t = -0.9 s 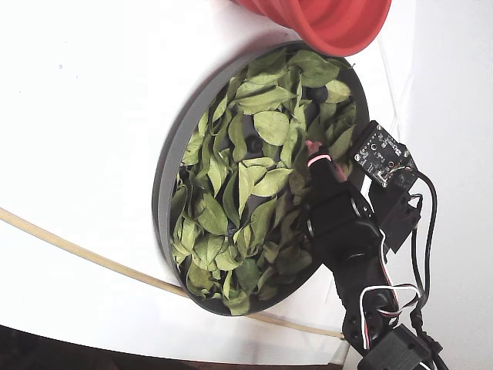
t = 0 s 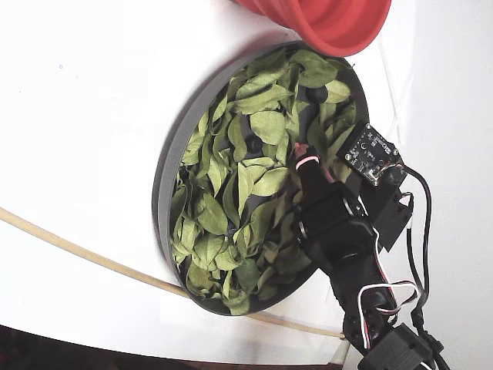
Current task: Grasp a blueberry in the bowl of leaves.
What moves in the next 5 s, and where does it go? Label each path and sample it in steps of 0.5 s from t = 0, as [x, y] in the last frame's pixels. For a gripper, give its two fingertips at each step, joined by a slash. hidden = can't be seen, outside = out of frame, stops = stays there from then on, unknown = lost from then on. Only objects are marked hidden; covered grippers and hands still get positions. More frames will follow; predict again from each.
black gripper with pink fingertips: [297, 144]/[318, 163] [303, 134]/[324, 153] [309, 124]/[331, 143] [319, 109]/[339, 128] [316, 98]/[336, 118] [308, 91]/[330, 111] [304, 84]/[325, 104] [300, 79]/[321, 99] [301, 77]/[320, 96] [301, 77]/[318, 94] [301, 77]/[317, 93]

